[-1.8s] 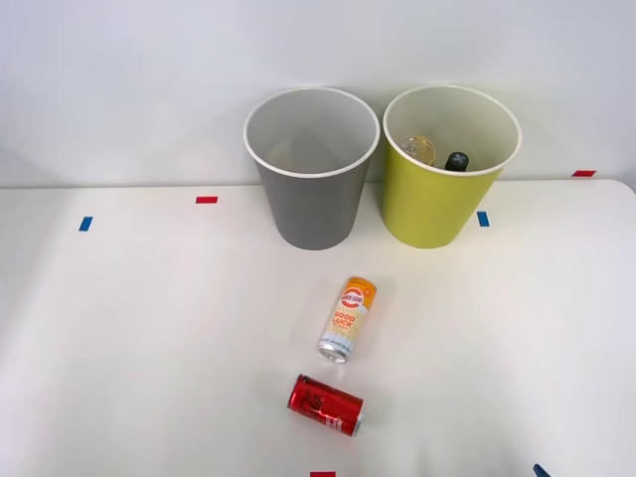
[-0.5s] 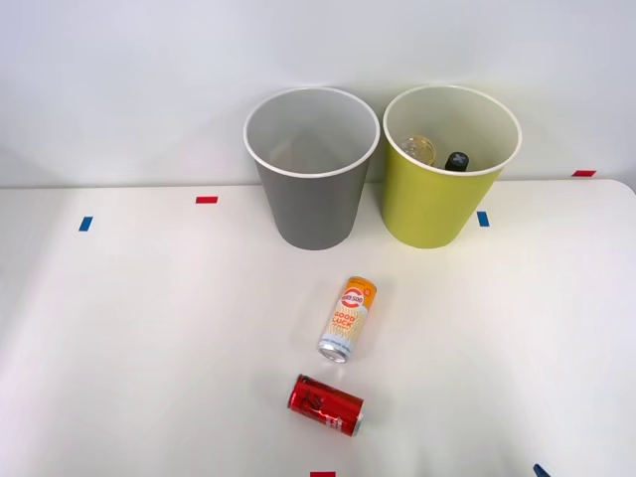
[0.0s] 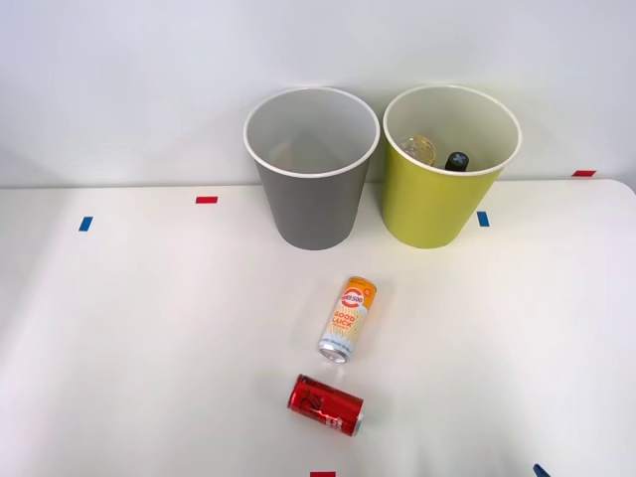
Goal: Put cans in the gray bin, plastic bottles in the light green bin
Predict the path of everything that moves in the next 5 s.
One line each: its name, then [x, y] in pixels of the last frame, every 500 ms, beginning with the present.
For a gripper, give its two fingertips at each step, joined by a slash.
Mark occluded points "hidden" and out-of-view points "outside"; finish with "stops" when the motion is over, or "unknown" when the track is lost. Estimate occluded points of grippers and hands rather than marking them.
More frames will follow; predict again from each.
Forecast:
robot's right gripper: outside/[534, 471] outside/[534, 471] outside/[534, 471] outside/[531, 459] [449, 451]/[524, 422] [450, 446]/[515, 406] [435, 446]/[489, 393] [437, 448]/[477, 383] [422, 466]/[450, 390] outside/[388, 391] [327, 454]/[347, 370]

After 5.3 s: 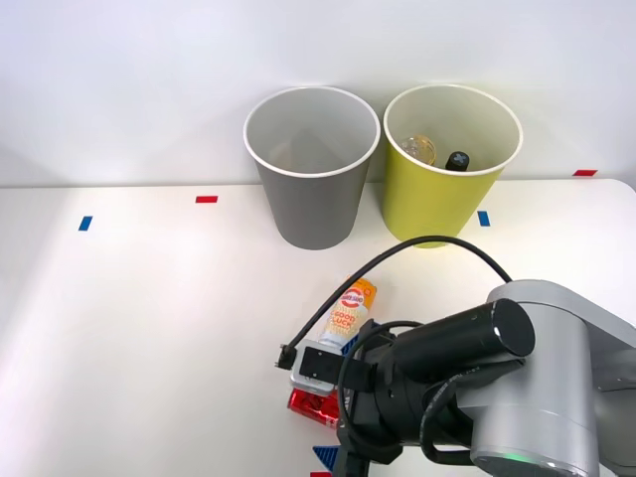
red soda can: [326, 405] [326, 405] [326, 405] [326, 405] [326, 404] [327, 402] [324, 396] [305, 355] [270, 293] [250, 227] [252, 152]
robot's right gripper: [319, 447]/[336, 365] [316, 448]/[333, 367] [307, 437]/[325, 362] [307, 438]/[326, 366] [304, 434]/[324, 365] [305, 411]/[314, 381] [309, 394]/[310, 393] [294, 350]/[294, 349] [261, 293]/[262, 292] [228, 208]/[228, 208] [237, 131]/[238, 131]

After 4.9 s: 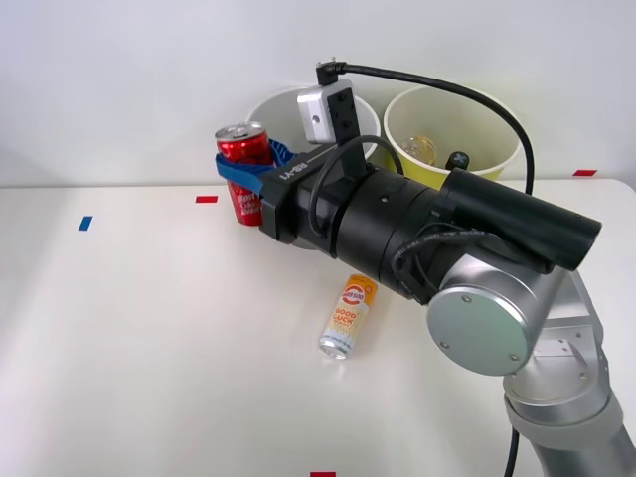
red soda can: [247, 174] [265, 104] [279, 86] [288, 74] hidden hidden hidden hidden hidden hidden hidden
robot's right gripper: [233, 156]/[234, 155] [254, 77]/[255, 77] [272, 64]/[273, 64] [281, 51]/[288, 50] [240, 52]/[304, 35] [250, 79]/[319, 60] [291, 138]/[361, 107] [333, 234]/[400, 202] [383, 297]/[449, 283] [431, 317]/[501, 311] [446, 324]/[520, 318]

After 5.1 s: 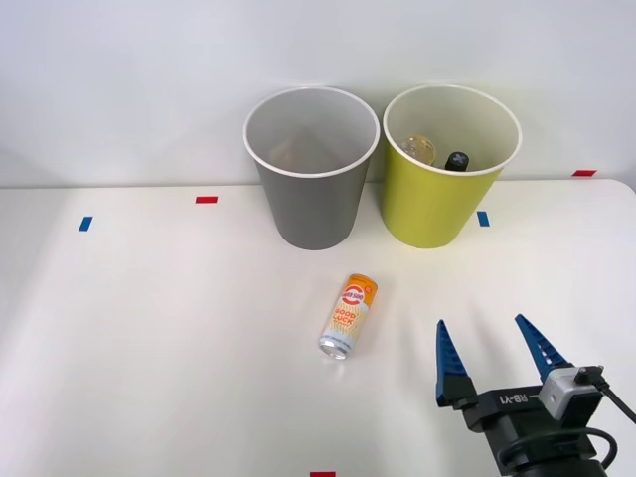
robot's right gripper: [445, 324]/[517, 320] [438, 347]/[507, 341] [436, 402]/[512, 384] [435, 457]/[513, 434] [435, 464]/[517, 447] stops

